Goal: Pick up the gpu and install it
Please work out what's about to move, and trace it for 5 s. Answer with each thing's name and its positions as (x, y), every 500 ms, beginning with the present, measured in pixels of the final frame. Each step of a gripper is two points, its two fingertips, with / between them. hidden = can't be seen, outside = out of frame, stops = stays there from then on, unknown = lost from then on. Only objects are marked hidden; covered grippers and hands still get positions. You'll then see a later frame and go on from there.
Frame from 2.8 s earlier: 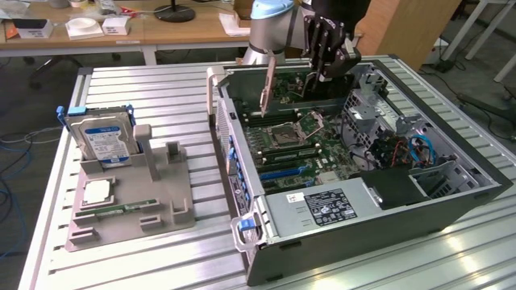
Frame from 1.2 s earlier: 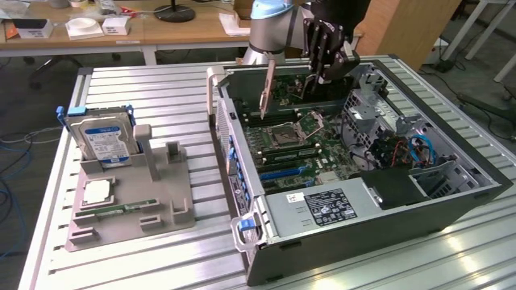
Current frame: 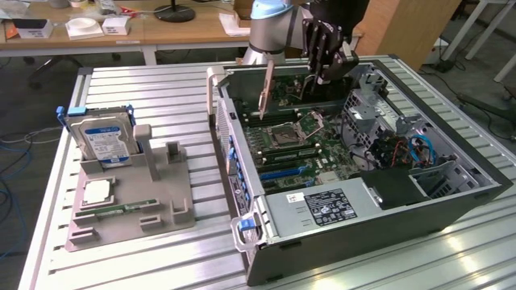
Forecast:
green graphics card: (309, 90) (309, 91) (308, 91) (308, 92) (308, 93) (307, 94) (306, 95) (305, 96) stops
gripper: (311, 89)/(315, 95) (311, 90)/(315, 96) (311, 90)/(315, 96) (310, 91)/(314, 97) (310, 92)/(314, 98) (310, 93)/(313, 99) (308, 94)/(312, 100) (307, 95)/(310, 101) stops

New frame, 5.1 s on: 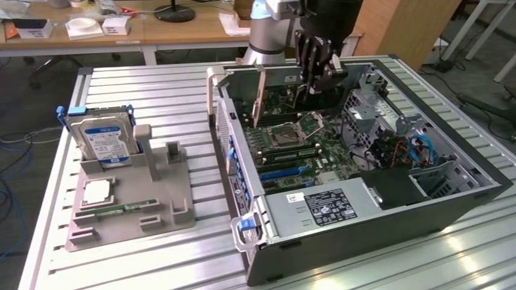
gripper: (304, 98)/(308, 104) (303, 99)/(307, 105) (303, 99)/(307, 105) (303, 100)/(307, 106) (303, 100)/(307, 106) (303, 101)/(307, 107) (303, 102)/(307, 109) (302, 104)/(306, 110) (302, 106)/(305, 112) stops

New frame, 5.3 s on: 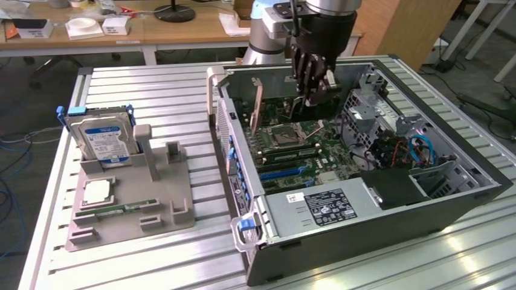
gripper: (300, 109)/(304, 115) (300, 110)/(303, 116) (299, 110)/(303, 116) (299, 111)/(302, 117) (298, 112)/(302, 118) (298, 112)/(301, 119) (298, 114)/(302, 120) (298, 115)/(302, 121) stops

